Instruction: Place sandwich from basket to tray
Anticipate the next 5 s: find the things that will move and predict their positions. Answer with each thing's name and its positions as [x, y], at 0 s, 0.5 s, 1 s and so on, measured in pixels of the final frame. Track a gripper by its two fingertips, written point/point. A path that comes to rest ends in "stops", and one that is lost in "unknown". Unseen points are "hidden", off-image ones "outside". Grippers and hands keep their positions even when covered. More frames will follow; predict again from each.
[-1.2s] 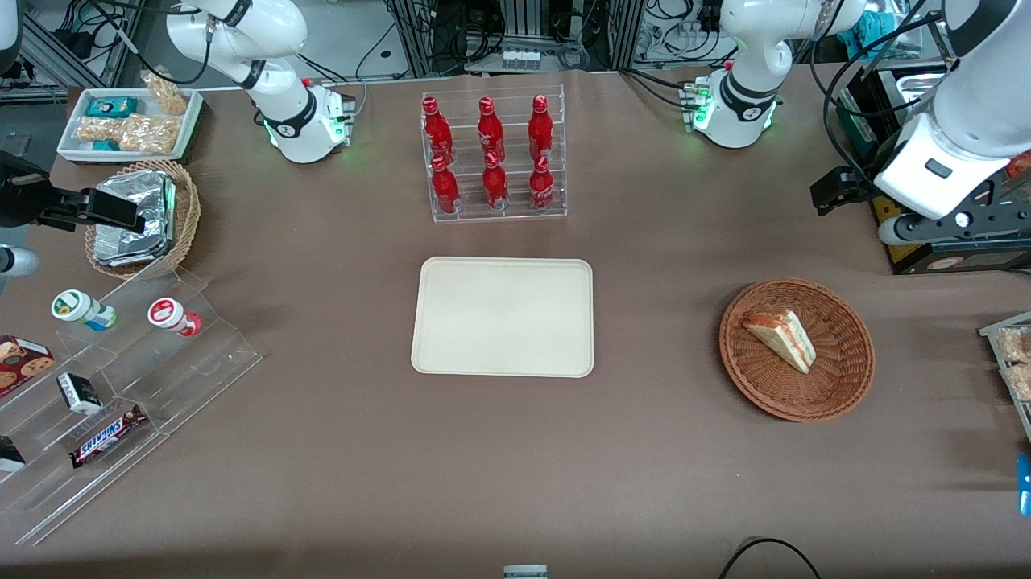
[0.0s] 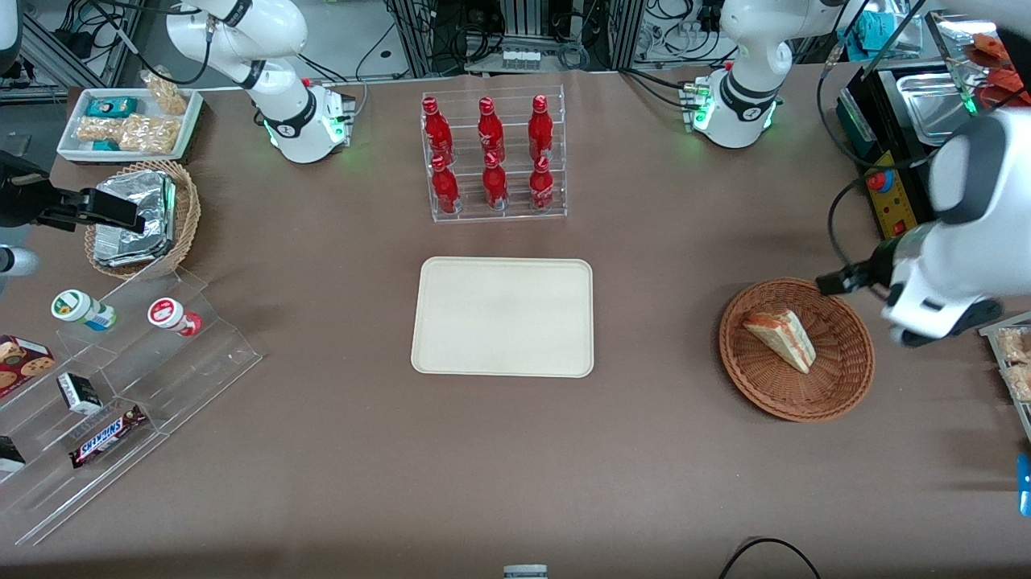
wedge sandwich: [783, 339] [783, 339] [783, 339] [783, 339] [783, 339] [783, 339] [783, 339] [783, 341] [780, 333] [725, 314] [649, 296]
gripper: [824, 282]/[877, 261] [803, 319]/[846, 299] [800, 331]/[837, 304] [788, 337]/[821, 309] [786, 343]/[816, 314] [769, 342]/[798, 315] [770, 336]/[786, 321] [775, 333]/[781, 327] [778, 326]/[784, 322] [735, 279]/[743, 276] [639, 267]/[648, 267]

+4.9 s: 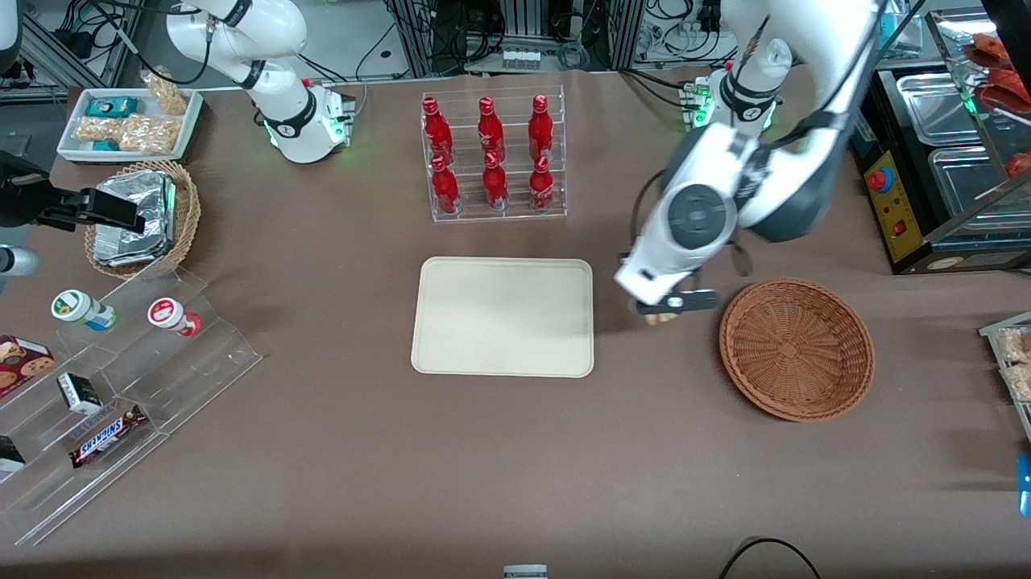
wedge sandwich: [657, 296] [595, 297] [534, 299] [509, 299] stops
gripper: [651, 268]/[660, 267] [563, 267]/[571, 267] [507, 273]/[515, 273] [503, 281]/[513, 281] [494, 281]/[523, 280] [493, 286]/[536, 281] [572, 275]/[623, 261] [741, 210]/[803, 195] [852, 193]/[916, 178] [845, 183]/[908, 169] [834, 193]/[896, 182]

